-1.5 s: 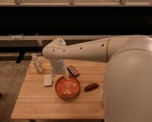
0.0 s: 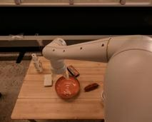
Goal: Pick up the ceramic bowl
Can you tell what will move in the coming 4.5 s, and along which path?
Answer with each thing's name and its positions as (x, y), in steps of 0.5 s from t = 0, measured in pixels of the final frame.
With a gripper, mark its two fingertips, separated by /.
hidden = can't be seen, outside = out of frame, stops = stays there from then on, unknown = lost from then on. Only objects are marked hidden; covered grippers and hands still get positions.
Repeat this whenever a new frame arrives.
orange ceramic bowl: (68, 87) (68, 87) (68, 87) (68, 87) (68, 87) (68, 87) (68, 87) (66, 87) (66, 84) (64, 80)
robot's right gripper: (53, 81)/(68, 80) (53, 81)/(68, 79) (57, 79)/(71, 78) (65, 77)/(78, 78) (68, 79)/(81, 80) (70, 82)/(83, 83) (71, 86)/(83, 87) (75, 88)/(79, 88) (76, 85)/(77, 85) (75, 81)/(76, 81)

